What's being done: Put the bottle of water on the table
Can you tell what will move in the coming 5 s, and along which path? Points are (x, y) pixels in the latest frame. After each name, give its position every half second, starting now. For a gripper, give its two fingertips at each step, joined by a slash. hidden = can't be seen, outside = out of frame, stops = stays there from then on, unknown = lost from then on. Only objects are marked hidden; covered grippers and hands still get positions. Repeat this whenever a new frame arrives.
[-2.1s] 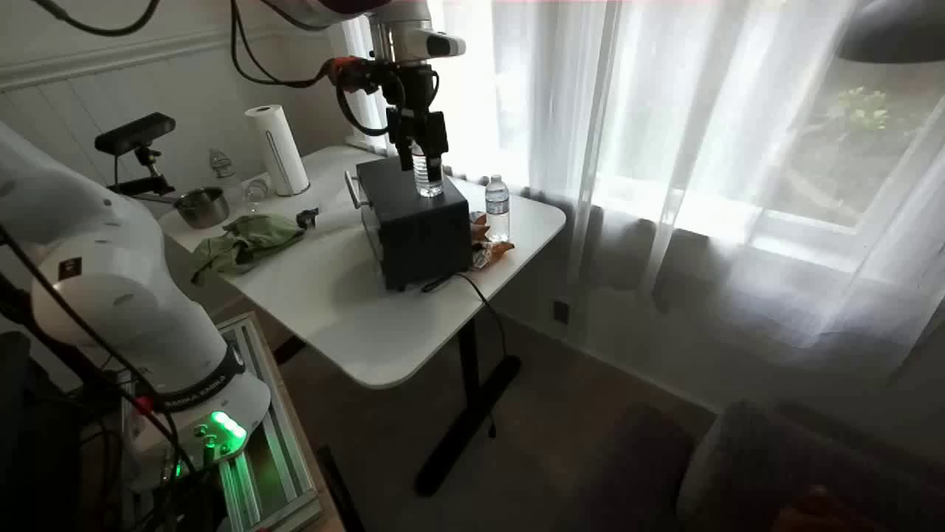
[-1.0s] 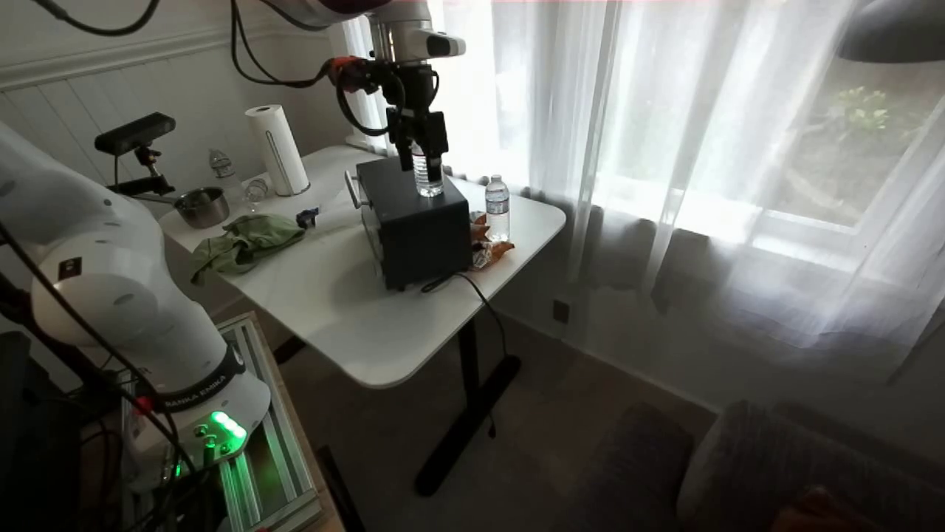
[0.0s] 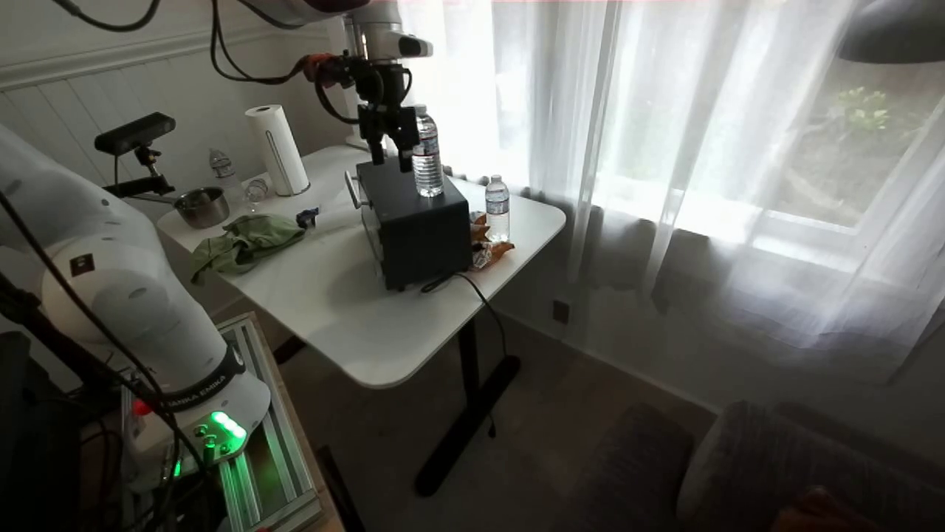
clear water bottle with red label: (425, 155) (425, 155) (425, 155) (425, 155) (425, 155) (425, 155) (425, 155) (426, 155) (412, 140) (394, 121) (375, 113)
gripper: (408, 171)/(383, 165) (374, 162)/(350, 156) (380, 121)/(355, 119) (399, 103)/(373, 100) (415, 106)/(391, 103) (423, 109)/(403, 106) (427, 112)/(410, 110) (425, 112)/(417, 111) (420, 109)/(411, 108) (386, 82)/(376, 84) (367, 69)/(356, 71)

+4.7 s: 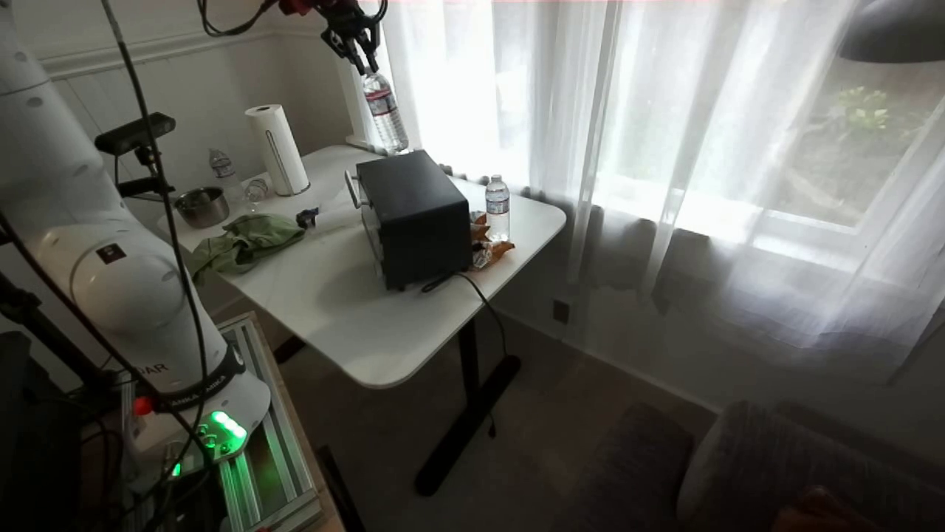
clear water bottle with red label: (384, 111) (368, 114) (369, 120) (360, 126) (355, 129) (362, 158) (369, 180) (376, 184) hidden hidden hidden
gripper: (376, 70)/(365, 73) (364, 74)/(352, 76) (366, 78)/(354, 80) (355, 85)/(344, 88) (352, 92)/(343, 96) (358, 128)/(349, 131) (367, 144)/(359, 148) (373, 147)/(365, 151) (376, 139)/(362, 145) (366, 103)/(336, 109) (346, 92)/(311, 93)

